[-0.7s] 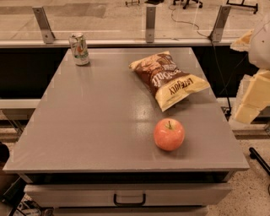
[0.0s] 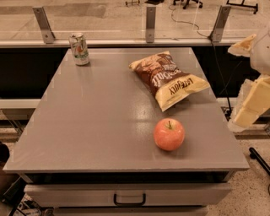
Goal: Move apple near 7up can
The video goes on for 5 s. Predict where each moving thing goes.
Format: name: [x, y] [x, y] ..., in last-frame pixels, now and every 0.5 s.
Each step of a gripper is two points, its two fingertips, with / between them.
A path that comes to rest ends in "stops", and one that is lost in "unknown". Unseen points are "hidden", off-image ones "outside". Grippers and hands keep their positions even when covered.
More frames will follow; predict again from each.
robot gripper: [228, 50]/[232, 128] [221, 57]/[224, 133] [214, 65]/[216, 137] [207, 73]/[207, 142] [198, 82]/[200, 148] [188, 89]/[192, 153] [176, 94]/[183, 155] [169, 105]/[177, 156] [167, 114]/[171, 153] [167, 118]/[168, 150] [166, 118]/[167, 150]

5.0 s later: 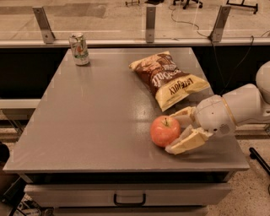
red apple: [165, 132] [163, 128] [156, 109] [146, 82] [137, 61] [130, 44] [121, 41] [113, 44] [109, 51] [105, 58] [102, 60]
robot gripper: [166, 118]/[167, 150] [164, 114]/[165, 147] [157, 95]/[157, 127] [147, 69]/[147, 98] [139, 50]/[137, 77] [131, 35]/[129, 59] [123, 33]/[120, 55] [115, 37]/[112, 57] [110, 44]/[107, 62] [107, 52]/[103, 69] [103, 54]/[100, 71]

